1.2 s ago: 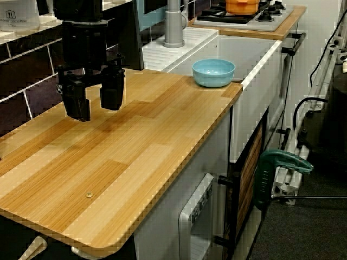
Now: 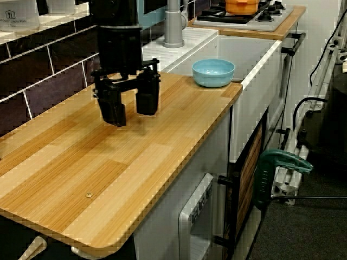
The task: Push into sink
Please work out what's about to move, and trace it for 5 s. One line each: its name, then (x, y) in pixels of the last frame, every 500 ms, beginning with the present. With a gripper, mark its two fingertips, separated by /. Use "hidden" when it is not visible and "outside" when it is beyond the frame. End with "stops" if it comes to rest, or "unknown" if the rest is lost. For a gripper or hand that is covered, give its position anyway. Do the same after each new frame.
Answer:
light blue bowl: (214, 73) (214, 73) (214, 73) (214, 73) (214, 73) (214, 73) (214, 73) (210, 72) (203, 70) hidden hidden
black gripper: (119, 125)/(146, 114) (146, 115)/(174, 106) (173, 104)/(201, 98) (193, 99)/(222, 96) (203, 96)/(232, 95) (210, 93)/(238, 93) (209, 91)/(236, 90) (205, 89)/(231, 88) (201, 87)/(224, 84) (196, 84)/(220, 81) (192, 82)/(216, 78)

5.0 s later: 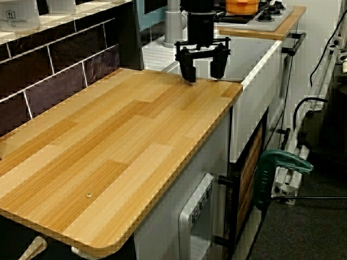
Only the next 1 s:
black gripper: (192, 82)/(216, 78) (190, 76)/(215, 73) (188, 71)/(213, 68)

